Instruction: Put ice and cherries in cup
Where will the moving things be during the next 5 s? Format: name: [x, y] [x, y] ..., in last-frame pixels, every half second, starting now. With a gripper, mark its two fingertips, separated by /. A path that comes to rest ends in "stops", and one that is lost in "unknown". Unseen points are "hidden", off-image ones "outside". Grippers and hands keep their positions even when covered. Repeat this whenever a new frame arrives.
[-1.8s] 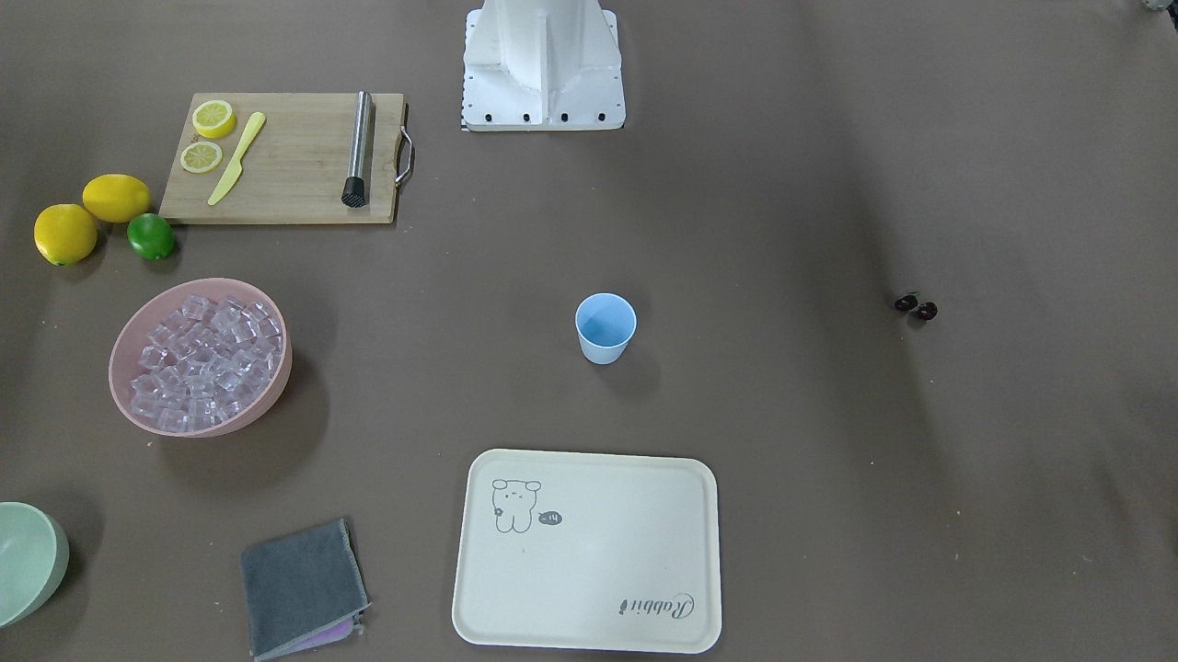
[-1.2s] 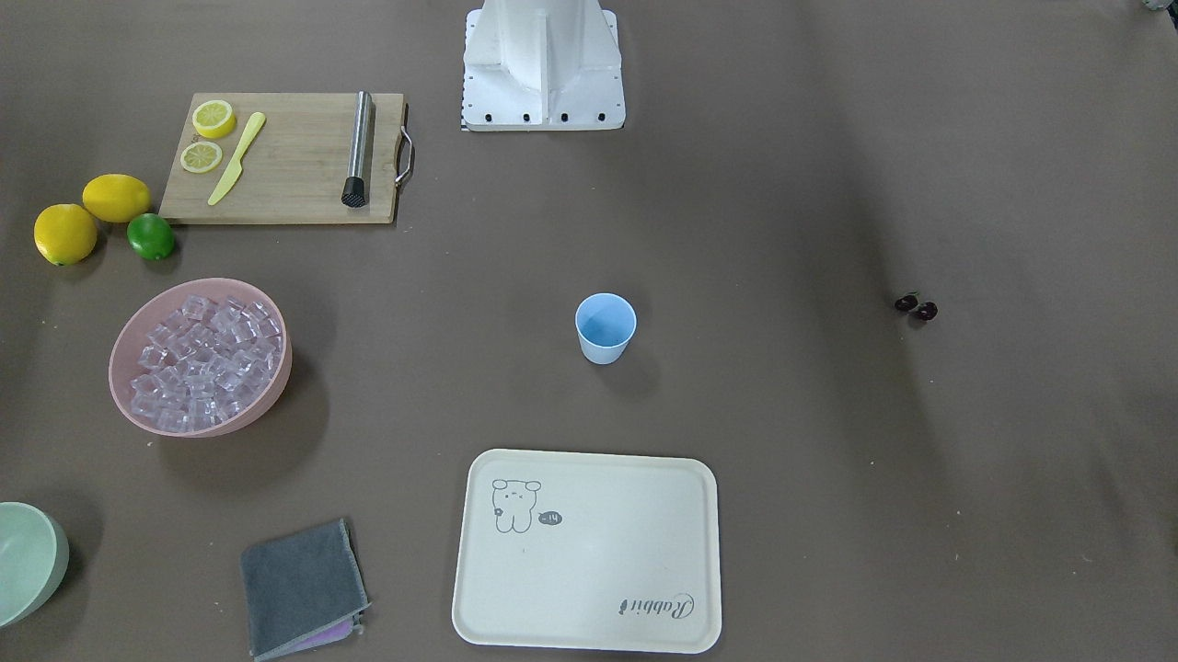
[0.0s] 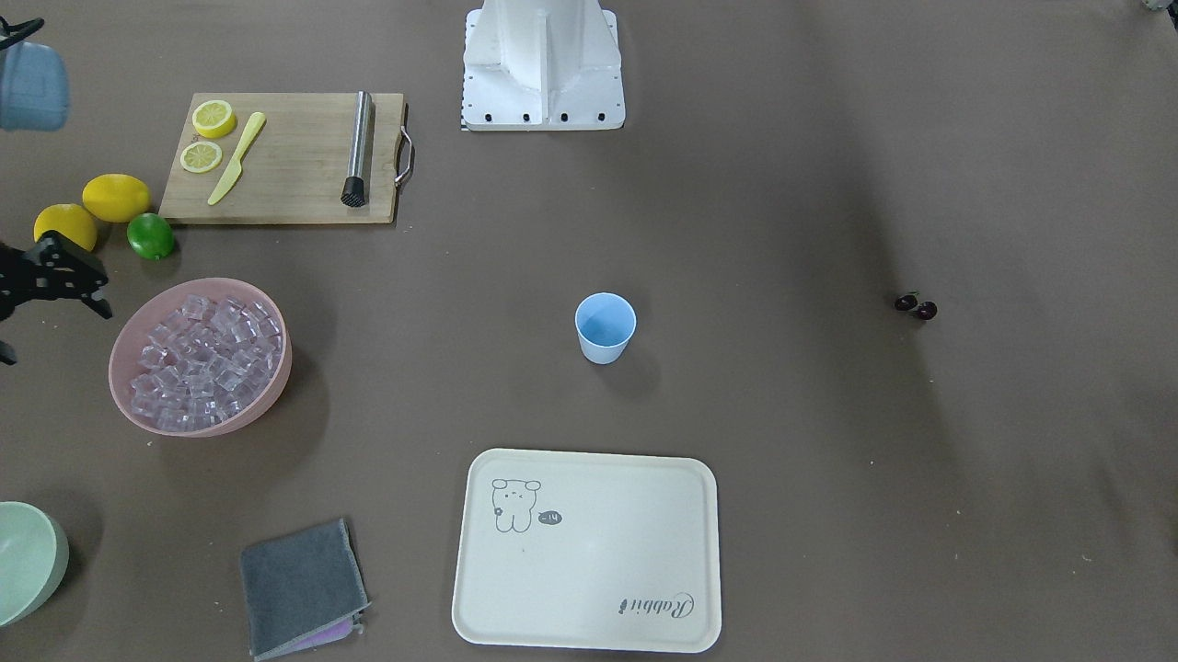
clear ice cube: [232, 362] [232, 362] [232, 362] [232, 362] [232, 362] [232, 361] [232, 361] [329, 349] [455, 334] [580, 319] [603, 330]
robot's right gripper: [101, 314]/[12, 355] [184, 353]/[102, 383] [207, 380]/[128, 406] [236, 376]/[158, 397] [242, 374]/[173, 391] [251, 371]/[199, 385] [255, 361]/[215, 372] [332, 335]/[289, 344] [550, 314]/[510, 316] [629, 310]/[591, 310] [637, 305]/[580, 308]

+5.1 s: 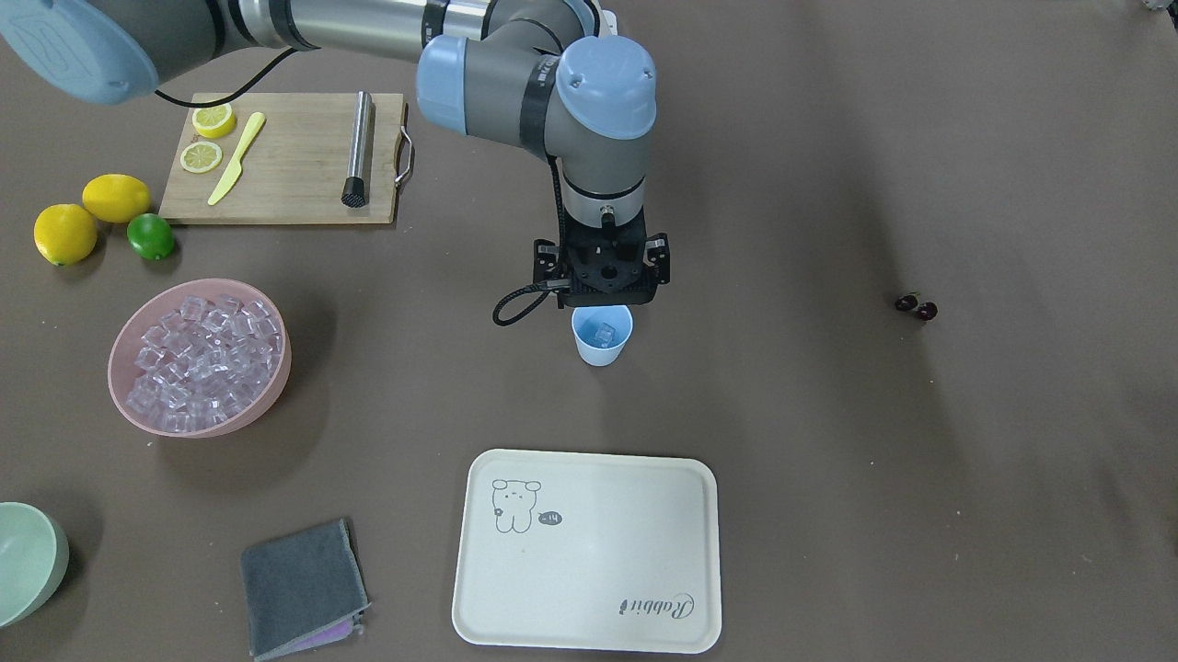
robot's right gripper: [632, 301]/[561, 305] [431, 294]/[354, 305] [278, 315]/[195, 329] [250, 355]/[175, 372] [232, 356]/[190, 367] [229, 343]/[191, 354] [236, 341]/[205, 350] [232, 345]/[211, 351] [267, 344]/[249, 349] [454, 311]/[436, 314] [606, 321]/[589, 322]

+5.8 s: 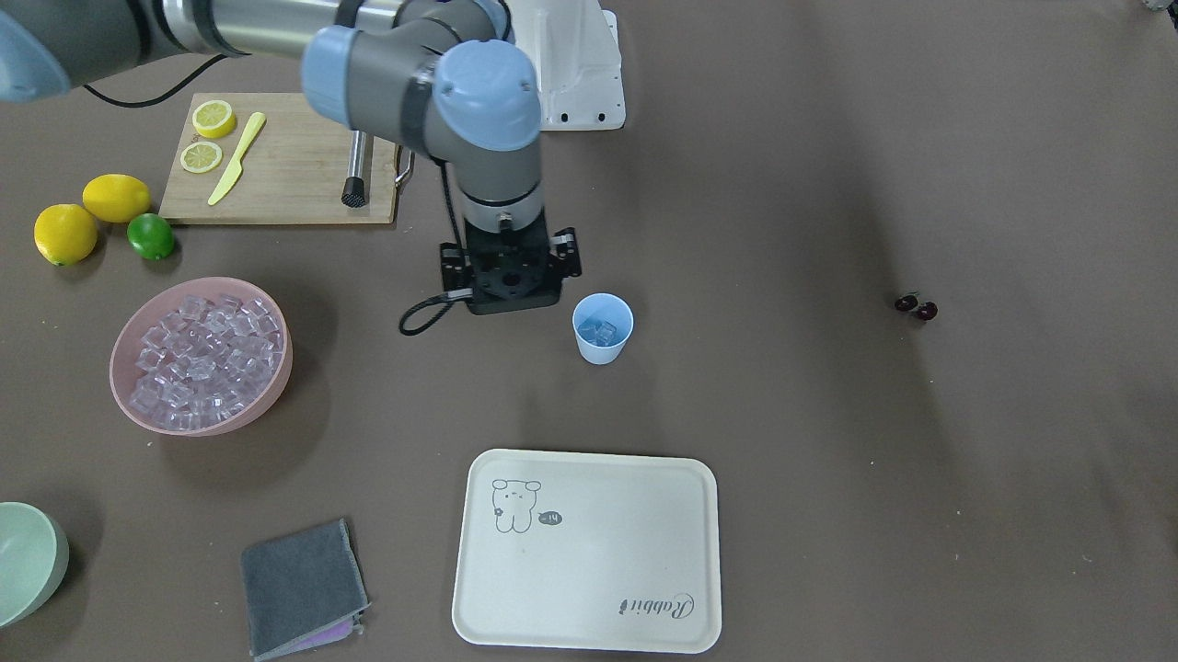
pair of dark cherries: [917, 307] [917, 307] [917, 307] [917, 307] [917, 307] [917, 307] [913, 303] [909, 298] [843, 312] [775, 319] [711, 312]
robot's left gripper: outside outside/[1115, 329] [1043, 348]/[984, 344] [965, 332]/[908, 326] [942, 313]/[888, 307] [941, 312]/[895, 307] [925, 315]/[901, 312] [920, 312]/[901, 310] [887, 322]/[867, 320] [765, 328]/[741, 327] [662, 317]/[637, 318]
robot's right gripper: [549, 295]/[481, 304] [198, 316]/[109, 342] outside outside stops

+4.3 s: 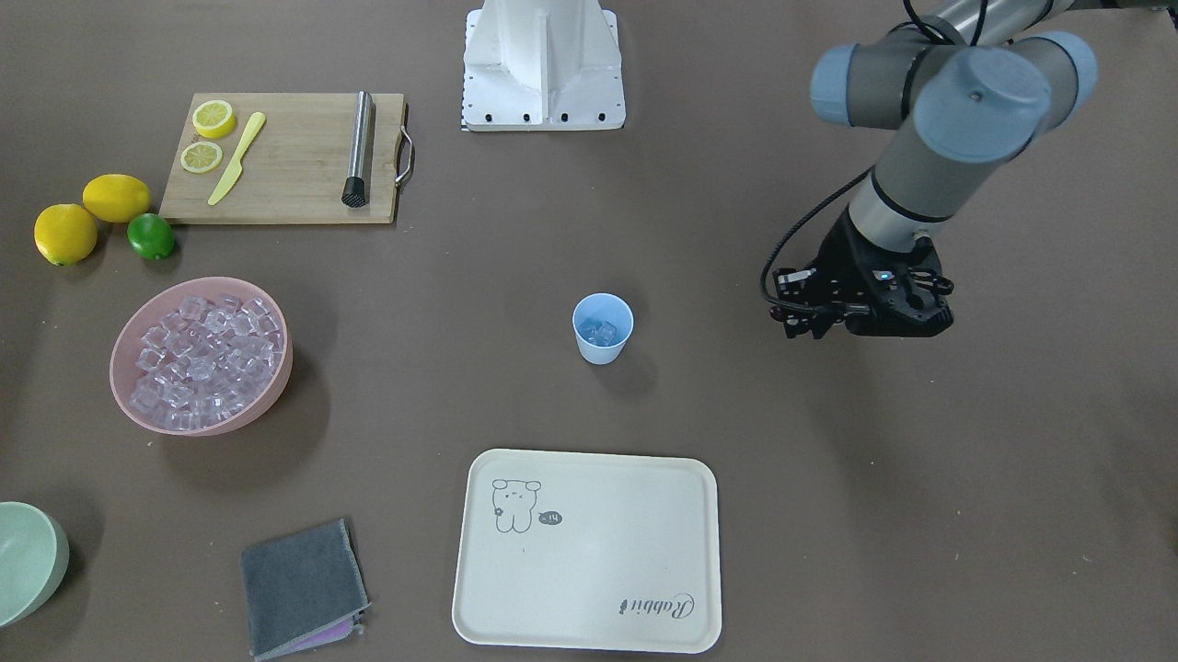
pair of dark cherries: [797, 322] [733, 314] [669, 307] [622, 305] [613, 317] [605, 330] stops
robot's left gripper: [813, 332]/[790, 331] [683, 317]/[659, 317] [644, 314]/[619, 314] [638, 310]/[614, 310] [636, 309]/[612, 309] [665, 298]/[607, 298] [870, 312]/[798, 313] outside/[1121, 370] outside outside outside

